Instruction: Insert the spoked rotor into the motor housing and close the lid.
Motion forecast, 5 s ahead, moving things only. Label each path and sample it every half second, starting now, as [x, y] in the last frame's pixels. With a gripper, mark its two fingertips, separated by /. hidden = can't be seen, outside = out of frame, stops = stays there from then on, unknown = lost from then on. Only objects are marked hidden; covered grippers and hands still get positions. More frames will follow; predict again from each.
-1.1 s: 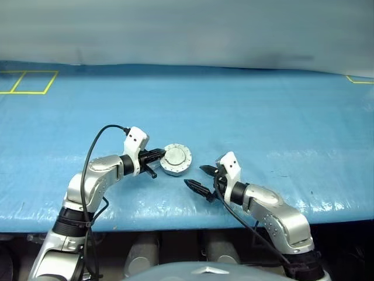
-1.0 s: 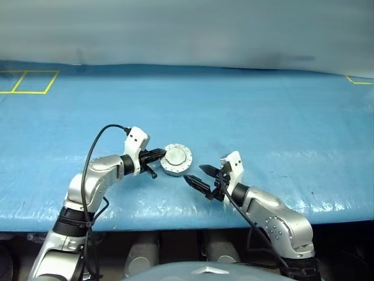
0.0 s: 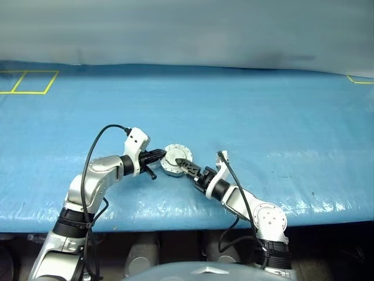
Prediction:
silver motor housing with lid: [176, 160] [175, 159] [173, 158] [177, 147] [177, 134] [168, 130] [161, 133] [156, 137] [152, 140] [150, 139] [140, 117]
left gripper: [167, 152]/[165, 158] [165, 152]/[164, 157] [163, 147]/[162, 155] [156, 145]/[156, 153] [153, 141]/[153, 150] [151, 135]/[155, 147] [150, 133]/[155, 147] [150, 134]/[154, 148] [150, 134]/[154, 148] [148, 133]/[151, 147] [140, 110]/[142, 123]
right gripper: [175, 159]/[181, 169] [180, 159]/[183, 167] [181, 161]/[182, 166] [185, 150]/[186, 156] [184, 139]/[186, 144] [176, 135]/[178, 140] [170, 137]/[172, 142] [165, 141]/[168, 147] [162, 144]/[165, 150] [167, 160]/[170, 166] [187, 169]/[208, 157]

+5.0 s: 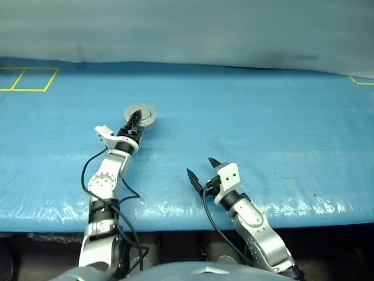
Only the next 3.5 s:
silver motor housing with lid: [140, 117] [144, 106] [144, 110] [143, 113] stops
left gripper: [140, 110]/[142, 123] [146, 99]/[146, 111] [142, 121]/[135, 129] [138, 142]/[123, 146] [138, 156]/[116, 153] [143, 159]/[119, 150] [146, 161]/[123, 153] [147, 160]/[124, 152]
right gripper: [187, 169]/[208, 157] [189, 167]/[211, 157] [191, 166]/[212, 156] [192, 164]/[213, 156] [196, 164]/[217, 156] [201, 165]/[223, 156] stops

